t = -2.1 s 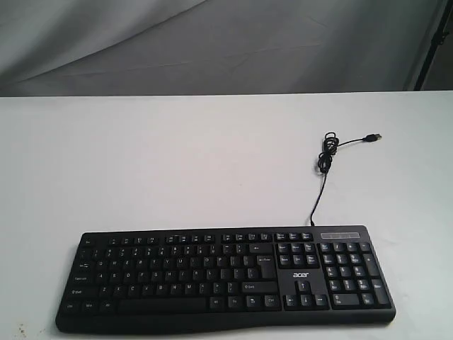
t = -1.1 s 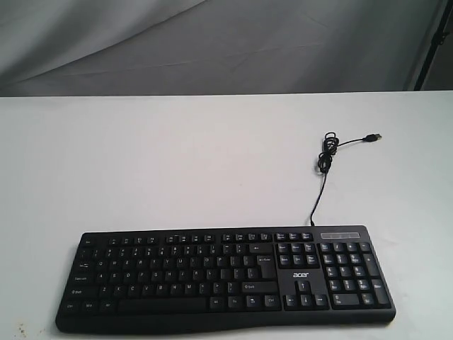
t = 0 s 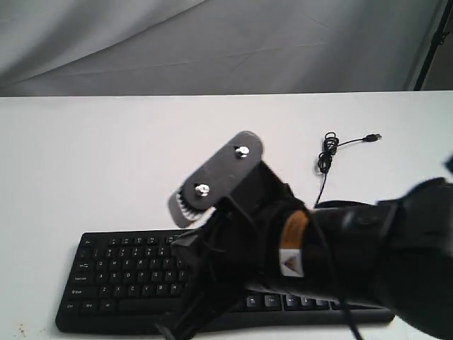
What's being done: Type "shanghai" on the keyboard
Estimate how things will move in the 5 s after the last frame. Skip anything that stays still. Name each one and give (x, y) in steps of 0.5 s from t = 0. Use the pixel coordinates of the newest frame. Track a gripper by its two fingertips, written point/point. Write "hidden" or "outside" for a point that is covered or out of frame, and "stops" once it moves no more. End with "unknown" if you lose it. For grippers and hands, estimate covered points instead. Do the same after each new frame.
robot's right gripper: (182, 249)/(182, 249) (110, 237)/(110, 237) (112, 260)/(112, 260) (105, 268)/(105, 268) (109, 275)/(109, 275) (108, 274)/(108, 274) (151, 259)/(151, 259) (159, 264)/(159, 264) (166, 265)/(166, 265) stops

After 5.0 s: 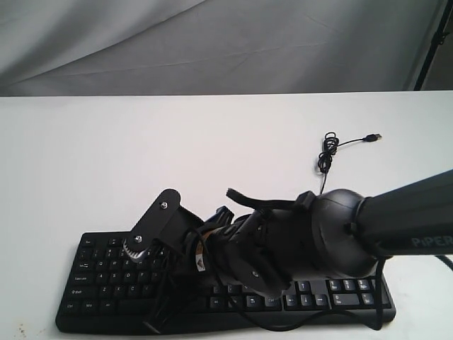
robot's right gripper: (167, 269)/(167, 269) (168, 270)/(168, 270) (96, 260)/(96, 260) (93, 270)/(93, 270) (95, 274)/(95, 274) (164, 268)/(164, 268) (175, 279)/(175, 279) (172, 281)/(172, 281) (172, 280)/(172, 280) (172, 283)/(172, 283) (150, 262)/(150, 262)

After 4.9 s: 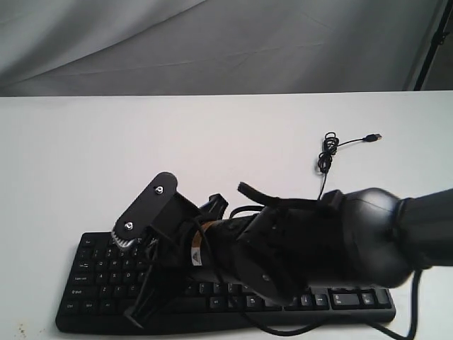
robot's right gripper: (151, 256)/(151, 256) (153, 269)/(153, 269) (154, 273)/(154, 273) (159, 268)/(159, 268) (162, 267)/(162, 267) (164, 273)/(164, 273) (118, 258)/(118, 258) (94, 273)/(94, 273) (96, 277)/(96, 277) (97, 273)/(97, 273) (189, 244)/(189, 244)

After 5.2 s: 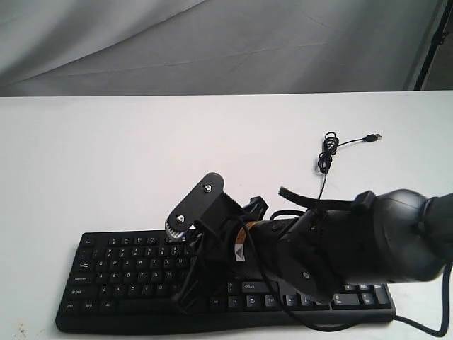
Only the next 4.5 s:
robot's right gripper: (192, 248)/(192, 248) (191, 249)/(191, 249) (192, 254)/(192, 254) (190, 255)/(190, 255) (221, 273)/(221, 273) (261, 290)/(261, 290) (379, 216)/(379, 216) outside outside outside

